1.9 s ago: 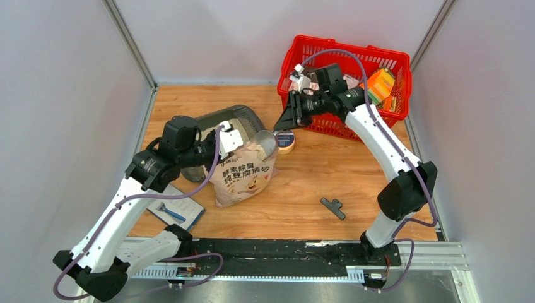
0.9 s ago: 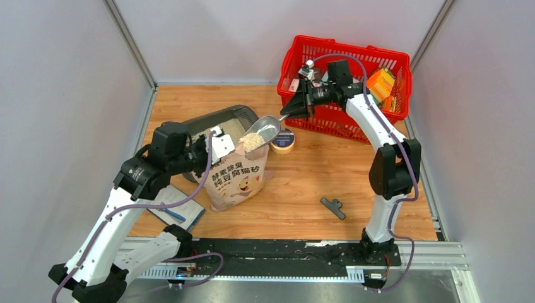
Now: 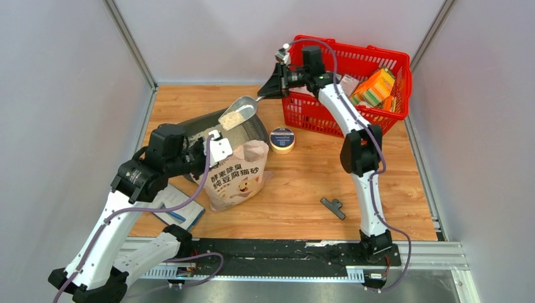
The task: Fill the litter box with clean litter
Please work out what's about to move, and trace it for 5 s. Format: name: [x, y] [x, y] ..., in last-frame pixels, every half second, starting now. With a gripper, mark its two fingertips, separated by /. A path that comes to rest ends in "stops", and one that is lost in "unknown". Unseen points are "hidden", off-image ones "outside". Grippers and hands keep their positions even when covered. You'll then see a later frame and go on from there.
metal scoop: [242, 110] [232, 116] [221, 122] [211, 129] [240, 126] [267, 127] [266, 148] [261, 157] [258, 161] [255, 164] [250, 164]
robot's left gripper: [219, 158]/[219, 158] [222, 164]/[222, 164] [223, 168]/[223, 168] [224, 170]/[224, 170] [227, 169]/[227, 169] [229, 167]/[229, 167] [228, 166]/[228, 166] [231, 170]/[231, 170] stops
robot's right gripper: [258, 95]/[259, 97] [225, 115]/[227, 116] [223, 114]/[226, 114] [220, 120]/[223, 117] [262, 88]/[265, 85] [279, 116]/[282, 111] [275, 136]/[278, 132] [262, 148]/[266, 145] [258, 159]/[263, 156] [251, 157]/[255, 155] [246, 158]/[250, 158]

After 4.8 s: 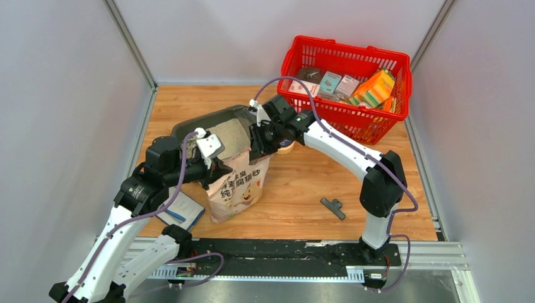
metal scoop: [252, 165] [250, 163] [253, 162] [256, 161] [257, 159] [257, 154] [257, 152] [258, 149] [255, 136] [241, 121] [225, 116]
robot's left gripper: [232, 169]/[232, 169] [229, 171]/[229, 171] [216, 173]/[216, 173] [214, 174]/[214, 174] [213, 171]/[213, 171] [213, 170]/[213, 170] [210, 170]/[210, 170] [209, 171]/[209, 171] stops
robot's right gripper: [250, 159]/[253, 158] [245, 155]/[248, 156] [258, 146]/[261, 147] [266, 147]/[268, 150] [269, 143]/[271, 145] [272, 139]/[274, 141] [273, 136]/[275, 138] [277, 131]/[278, 134] [276, 123]/[277, 126] [263, 100]/[264, 102] [235, 108]/[237, 109]

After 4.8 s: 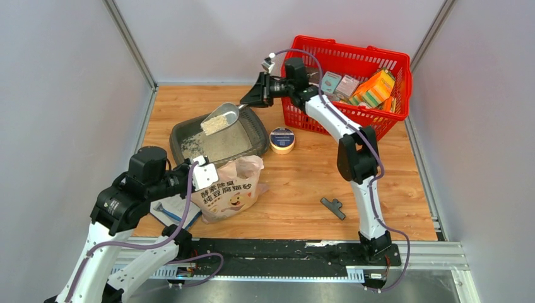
metal scoop: [226, 116] [224, 116] [215, 122] [210, 126] [225, 123] [240, 111] [254, 133] [258, 163] [250, 173] [246, 175] [244, 176]
robot's left gripper: [210, 174]/[210, 174] [209, 176]/[209, 176] [208, 178]/[208, 178] [209, 181]/[209, 181] [209, 182]/[209, 182] [209, 182]/[209, 182] [211, 176]/[211, 176] [210, 175]/[210, 175] [211, 180]/[211, 180] [217, 180]/[217, 180] [218, 182]/[218, 182]
robot's right gripper: [242, 102]/[244, 103] [238, 107]/[241, 108] [220, 111]/[224, 111] [219, 116]/[223, 115] [229, 115]/[233, 114] [244, 102]/[248, 99] [276, 123]/[279, 118] [266, 148]/[267, 143] [252, 162]/[255, 159] [249, 167]/[254, 164] [248, 172]/[252, 170]

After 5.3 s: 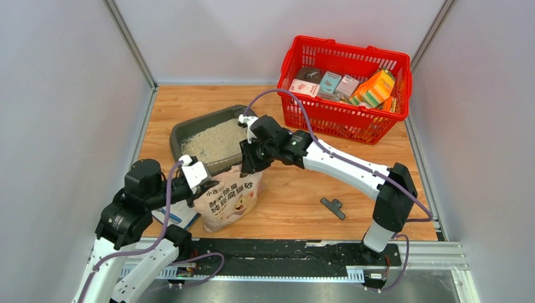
metal scoop: [242, 177] [241, 171] [247, 166] [252, 161] [253, 157] [252, 145] [251, 126] [250, 107] [244, 103] [235, 111] [226, 125]
robot's left gripper: [219, 181]/[219, 181] [219, 179]/[219, 179] [210, 174]/[210, 174] [211, 174]/[211, 174] [212, 174]/[212, 174] [209, 173]/[209, 173] [207, 174]/[207, 174] [209, 176]/[209, 176] [208, 178]/[208, 178] [206, 183]/[206, 183] [206, 185]/[206, 185]
robot's right gripper: [243, 171]/[247, 169] [239, 160]/[242, 159] [255, 148]/[258, 149] [260, 145]/[262, 147] [267, 144]/[268, 147] [275, 132]/[276, 135] [278, 116]/[278, 119] [267, 92]/[269, 95] [260, 87]/[263, 88] [243, 99]/[247, 99] [224, 113]/[228, 112]

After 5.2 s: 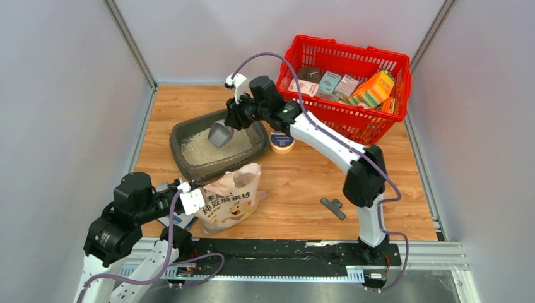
metal scoop: [222, 131] [259, 135] [261, 145] [257, 145] [253, 144] [256, 161] [248, 167] [246, 175] [248, 178] [248, 182] [241, 180]
robot's left gripper: [208, 185]/[208, 185] [217, 179]/[217, 179] [215, 180]/[215, 180] [214, 180]/[214, 180] [213, 180]/[213, 180] [212, 181]/[212, 181] [214, 180]/[214, 180] [216, 181]/[216, 181] [219, 181]/[219, 181] stops
robot's right gripper: [227, 121]/[230, 118] [270, 126]/[272, 120] [268, 156]/[268, 150] [267, 150]/[268, 144] [259, 136]/[260, 130] [261, 151]/[262, 145] [247, 156]/[251, 152] [243, 169]/[247, 165] [249, 167]/[253, 163] [247, 175]/[251, 172] [239, 177]/[242, 175]

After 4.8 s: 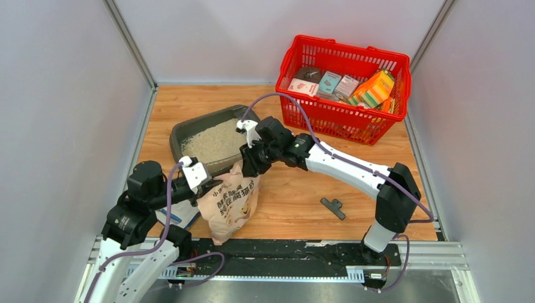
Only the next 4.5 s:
metal scoop: [242, 181] [237, 178] [244, 167] [249, 163] [248, 153] [254, 144] [255, 142] [248, 124] [243, 110] [247, 106]
pink cat litter bag: [229, 202] [227, 203] [230, 203] [232, 199] [228, 191] stops
robot's left gripper: [223, 179]/[223, 179] [219, 180]/[219, 180] [210, 182]/[210, 182] [210, 179]/[210, 179] [213, 171]/[213, 171] [210, 169]/[210, 169] [209, 167]/[209, 167] [207, 172]/[207, 172] [209, 177]/[209, 177] [210, 176]/[210, 176]
robot's right gripper: [242, 176]/[245, 173] [238, 172]/[240, 171] [253, 148]/[256, 149] [259, 149]/[261, 151] [258, 136]/[260, 138] [272, 122]/[273, 125] [272, 126]/[273, 129] [266, 105]/[267, 107] [258, 95]/[260, 96] [259, 93]/[263, 93]

